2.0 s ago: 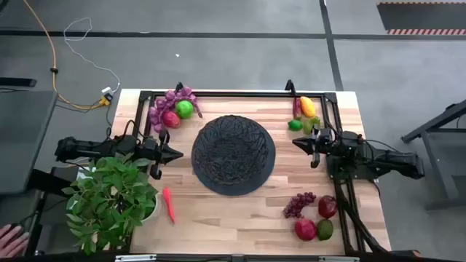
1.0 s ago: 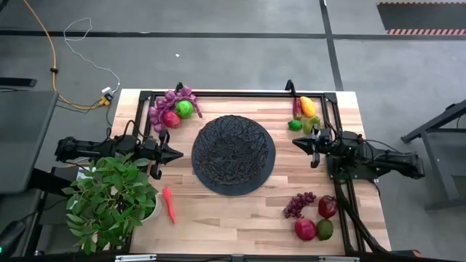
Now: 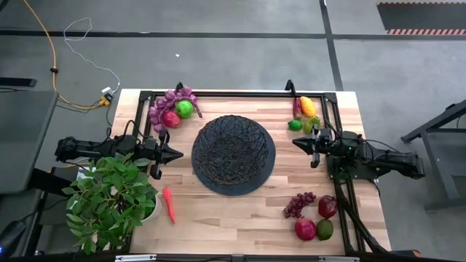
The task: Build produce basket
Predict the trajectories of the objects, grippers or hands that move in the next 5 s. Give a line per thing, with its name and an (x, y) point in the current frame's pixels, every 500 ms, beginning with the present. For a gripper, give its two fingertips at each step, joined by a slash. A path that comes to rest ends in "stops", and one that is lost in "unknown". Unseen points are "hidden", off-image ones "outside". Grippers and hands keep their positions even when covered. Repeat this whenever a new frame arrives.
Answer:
robot's left gripper: (183, 156)/(183, 157) (183, 156)/(183, 157) (183, 156)/(183, 156) (183, 156)/(183, 156) (182, 154)/(182, 154) (178, 127)/(178, 127) (187, 117)/(187, 117) (186, 110)/(187, 111) stops
robot's right gripper: (292, 141)/(292, 141) (292, 141)/(292, 141) (292, 141)/(292, 141) (292, 141)/(292, 141) (292, 141)/(292, 141) (292, 141)/(292, 141) (292, 141)/(292, 141) (311, 121)/(311, 121) (301, 107)/(302, 106) (291, 121)/(301, 112) (296, 128)/(305, 116)

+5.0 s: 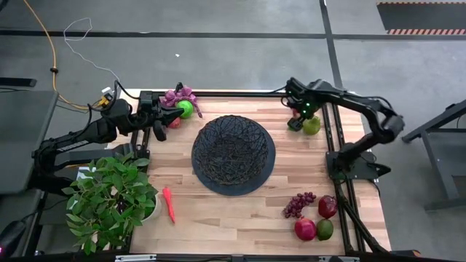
purple onion string: (172, 107) (172, 107) (172, 107) (172, 107) (172, 107) (172, 107) (172, 107) (173, 106) (173, 106) (174, 104) (175, 94)
robot's left gripper: (184, 110)/(184, 110) (184, 110)/(184, 110) (186, 97)/(186, 98) (179, 89)/(189, 95) (165, 98)/(176, 104) (154, 119)/(167, 122) (153, 127)/(166, 128) (154, 130)/(167, 129) (156, 129)/(168, 127) (158, 130)/(166, 129) (158, 111)/(166, 110)
robot's right gripper: (296, 128)/(305, 116) (291, 126)/(300, 115) (277, 106)/(288, 97) (278, 104)/(288, 96) (278, 104)/(289, 96) (276, 101)/(287, 93) stops

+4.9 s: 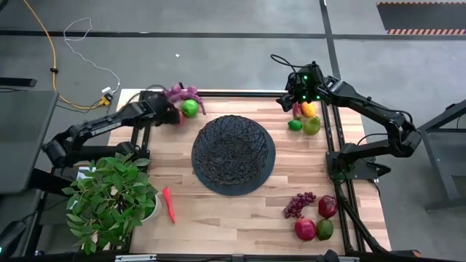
purple onion string: (175, 101) (175, 63) (217, 94) (241, 120) (238, 133) (236, 141) (236, 145) (235, 151) stops
robot's left gripper: (159, 118)/(167, 117) (161, 86)/(169, 86) (194, 96)/(200, 98) (212, 133)/(218, 137) (210, 140)/(216, 144) (207, 144)/(212, 149) (208, 146)/(214, 151) (211, 143)/(218, 150) (216, 127)/(223, 136) (199, 100)/(201, 112) (190, 104)/(191, 116)
robot's right gripper: (276, 101)/(288, 93) (276, 99)/(287, 91) (279, 90)/(290, 81) (284, 89)/(295, 81) (284, 89)/(296, 81) (284, 89)/(296, 81) (284, 89)/(296, 81) (284, 89)/(295, 81) (283, 90)/(294, 82) (279, 105)/(285, 94) (272, 117)/(273, 106)

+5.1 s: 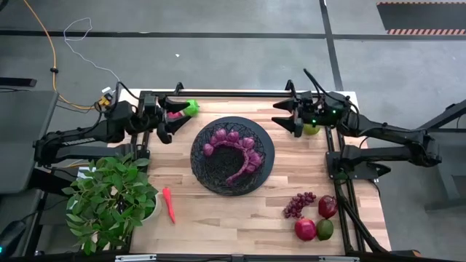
small green lime: hidden hidden (295, 125) (295, 125) (295, 125) (295, 125) (294, 125) (283, 117) (265, 113) (255, 123) (247, 129)
robot's right gripper: (272, 118)/(273, 105) (272, 117)/(274, 104) (274, 114)/(282, 103) (289, 120)/(301, 109) (290, 129)/(299, 116) (290, 133)/(299, 120) (291, 132)/(297, 124) (281, 123)/(285, 117) (262, 118)/(264, 110) (257, 128)/(257, 120) (257, 128)/(257, 120)

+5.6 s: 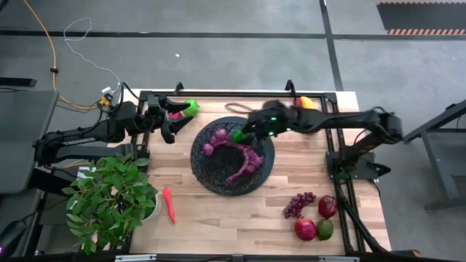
small green lime: (238, 136) (232, 156) (234, 159) (234, 159) (229, 169) (226, 175) (226, 175) (226, 175) (228, 175) stops
robot's right gripper: (237, 143)/(237, 136) (233, 163)/(233, 155) (237, 165)/(237, 158) (236, 165)/(236, 158) (236, 164)/(237, 153) (240, 148)/(245, 138) (240, 159)/(250, 152) (239, 159)/(249, 153) (245, 155)/(250, 153) (247, 153)/(248, 153) (245, 151)/(245, 151)

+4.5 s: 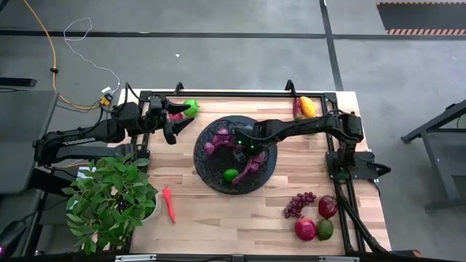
purple onion string: (237, 152) (235, 150) (236, 144) (238, 129) (246, 111) (242, 101) (234, 105) (232, 110) (231, 112) (229, 113) (226, 113)
robot's left gripper: (191, 107)/(194, 118) (191, 107)/(194, 118) (191, 107)/(194, 118) (187, 98)/(189, 110) (183, 93)/(183, 104) (202, 104)/(200, 111) (211, 108)/(207, 118) (221, 107)/(218, 117) (217, 101)/(214, 111) stops
robot's right gripper: (247, 153)/(248, 153) (245, 151)/(245, 151) (246, 141)/(246, 141) (255, 135)/(255, 135) (253, 118)/(253, 118) (247, 115)/(247, 115) (239, 117)/(239, 117) (234, 122)/(234, 122) stops

